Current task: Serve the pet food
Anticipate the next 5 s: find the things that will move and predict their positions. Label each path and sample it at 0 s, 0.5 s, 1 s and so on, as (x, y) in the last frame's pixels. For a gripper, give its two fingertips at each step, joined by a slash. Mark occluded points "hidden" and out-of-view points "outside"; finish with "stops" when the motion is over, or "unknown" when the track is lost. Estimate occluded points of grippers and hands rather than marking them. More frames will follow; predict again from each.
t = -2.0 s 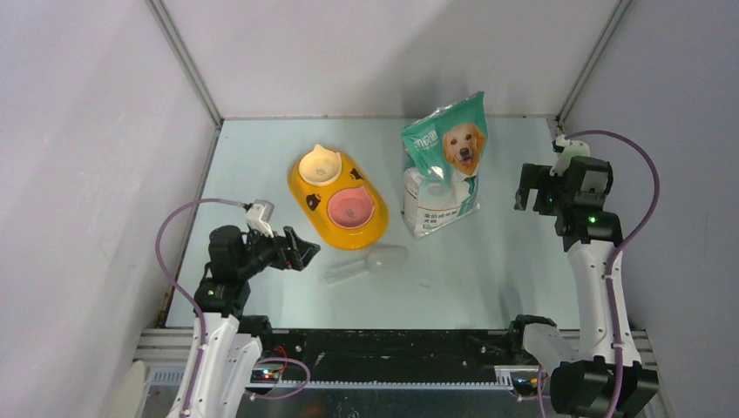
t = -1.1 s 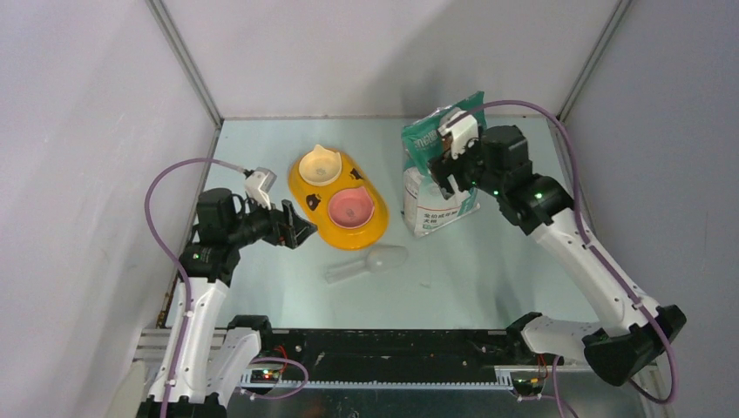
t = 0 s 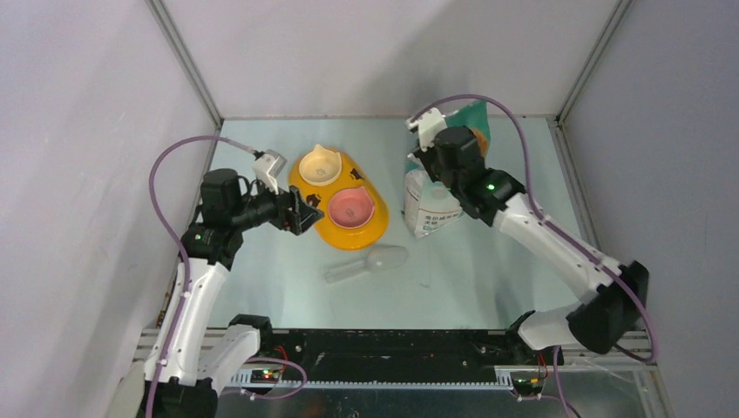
green pet food bag: (445, 171) (451, 207) (443, 214) (441, 216) stops
robot's left gripper: (301, 200)/(323, 212) (350, 192)/(364, 210) (373, 191)/(384, 212) (396, 126)/(411, 134) (435, 167)/(440, 168) (435, 174)/(437, 174) (435, 175)/(436, 175) (434, 174)/(436, 175) (429, 171)/(438, 173) (428, 169)/(441, 172) (421, 166)/(436, 171)
robot's right gripper: (431, 153)/(431, 153) (455, 208)/(455, 208) (452, 229)/(464, 207) (460, 181)/(482, 170) (451, 159)/(469, 159) (442, 162)/(455, 164) (446, 166)/(454, 168) (439, 168)/(447, 169) (436, 169)/(436, 169) stops

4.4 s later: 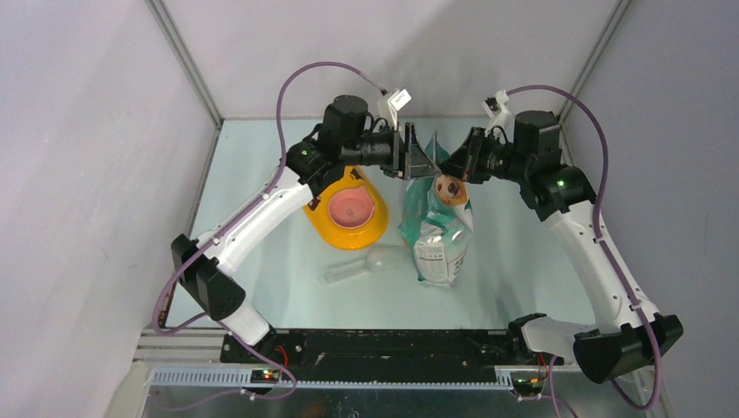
robot's left gripper: (429, 169)/(441, 173) (423, 166)/(435, 170) (426, 169)/(435, 172) (421, 168)/(421, 168) (400, 150)/(409, 155) (437, 160)/(453, 168) (445, 171)/(452, 174) (451, 173)/(451, 173) (446, 173)/(449, 175) (428, 167)/(436, 171) (438, 170)/(446, 173)
robot's right gripper: (435, 168)/(435, 168) (432, 169)/(432, 169) (430, 168)/(430, 168) (440, 170)/(440, 170) (456, 162)/(456, 162) (453, 163)/(453, 163) (453, 163)/(453, 163) (457, 162)/(457, 162) (444, 159)/(454, 159) (439, 159)/(445, 160) (440, 161)/(446, 161)

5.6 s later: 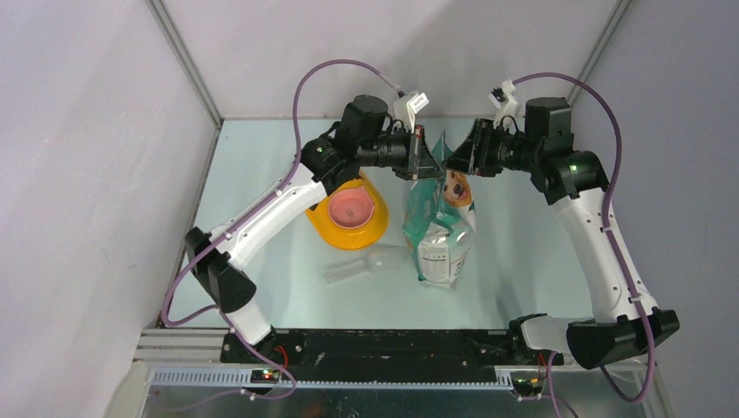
robot's left gripper: (445, 174)/(445, 174) (440, 176)/(440, 176) (428, 172)/(428, 172) (429, 176)/(429, 176) (430, 176)/(430, 176) (430, 175)/(432, 176) (430, 175)/(433, 176) (429, 171)/(439, 176) (420, 171)/(432, 174) (432, 170)/(432, 170) (406, 139)/(406, 139)
robot's right gripper: (442, 164)/(450, 164) (440, 165)/(441, 165) (445, 168)/(447, 168) (432, 169)/(438, 170) (441, 166)/(448, 168) (439, 164)/(445, 165) (444, 166)/(447, 167) (435, 170)/(439, 171) (433, 170)/(433, 170) (431, 167)/(431, 167) (447, 163)/(447, 163)

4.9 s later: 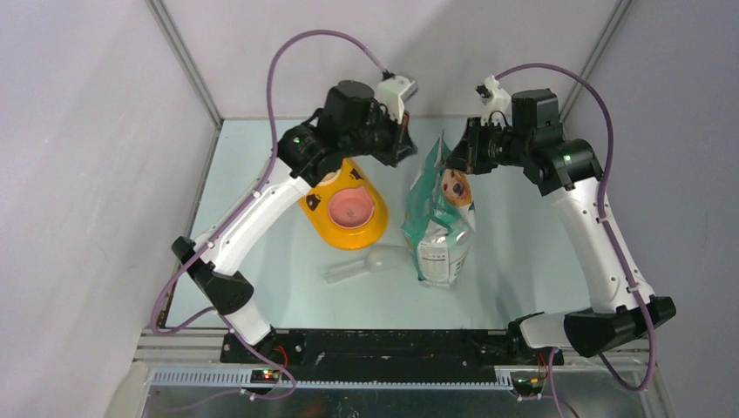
robot's left gripper: (416, 149)/(416, 149) (405, 137)/(423, 149) (444, 164)/(456, 171) (431, 158)/(446, 170) (390, 171)/(396, 202) (424, 200)/(420, 225) (431, 212)/(431, 215) (420, 198)/(420, 198) (410, 202)/(416, 209) (380, 155)/(396, 172) (388, 143)/(407, 158)
robot's right gripper: (444, 163)/(444, 163) (453, 162)/(453, 162) (454, 155)/(454, 155) (455, 153)/(460, 152) (459, 189)/(468, 168) (445, 230)/(446, 204) (439, 218)/(439, 211) (453, 211)/(453, 211) (440, 227)/(449, 213) (434, 193)/(450, 178) (436, 178)/(452, 173)

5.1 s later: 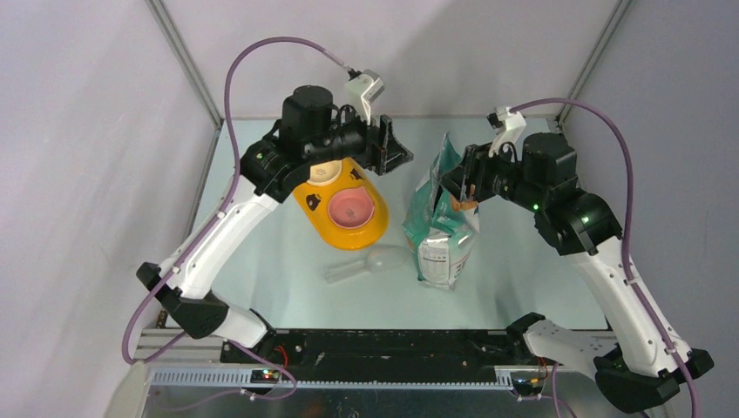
robot's left gripper: (394, 142)/(413, 155) (430, 170)/(442, 177) (425, 188)/(437, 195) (432, 188)/(442, 195) (437, 173)/(447, 179) (437, 177)/(437, 177) (436, 178)/(436, 178) (436, 177)/(436, 177) (405, 158)/(405, 158) (400, 125)/(416, 135) (414, 142)/(429, 154)
robot's right gripper: (438, 178)/(454, 173) (469, 173)/(487, 167) (473, 170)/(492, 165) (472, 172)/(490, 166) (471, 175)/(489, 169) (450, 182)/(472, 172) (438, 174)/(447, 174) (442, 173)/(442, 173) (490, 143)/(490, 143) (463, 139)/(482, 137) (441, 144)/(457, 146)

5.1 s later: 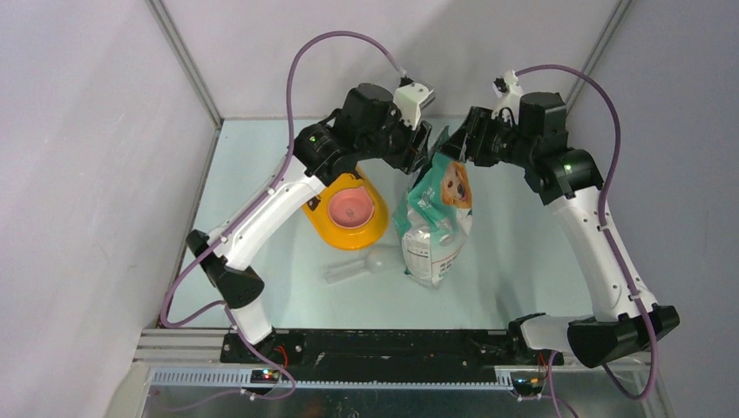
green pet food bag: (435, 210) (435, 210) (435, 209) (435, 208) (436, 206) (443, 194) (449, 184) (446, 188) (454, 180) stops
robot's left gripper: (414, 147)/(429, 158) (430, 164)/(430, 164) (429, 161)/(429, 161) (430, 162)/(430, 162) (426, 157)/(426, 157) (417, 125)/(417, 125) (435, 129)/(437, 130) (436, 134)/(440, 134) (438, 128)/(438, 128) (437, 116)/(445, 118) (376, 81)/(408, 102)
robot's right gripper: (438, 148)/(454, 150) (431, 155)/(444, 157) (444, 159)/(456, 161) (439, 152)/(450, 155) (446, 155)/(446, 155) (473, 130)/(473, 130) (473, 113)/(483, 109) (440, 148)/(455, 145) (485, 135)/(485, 135) (487, 123)/(496, 120) (489, 129)/(522, 110)

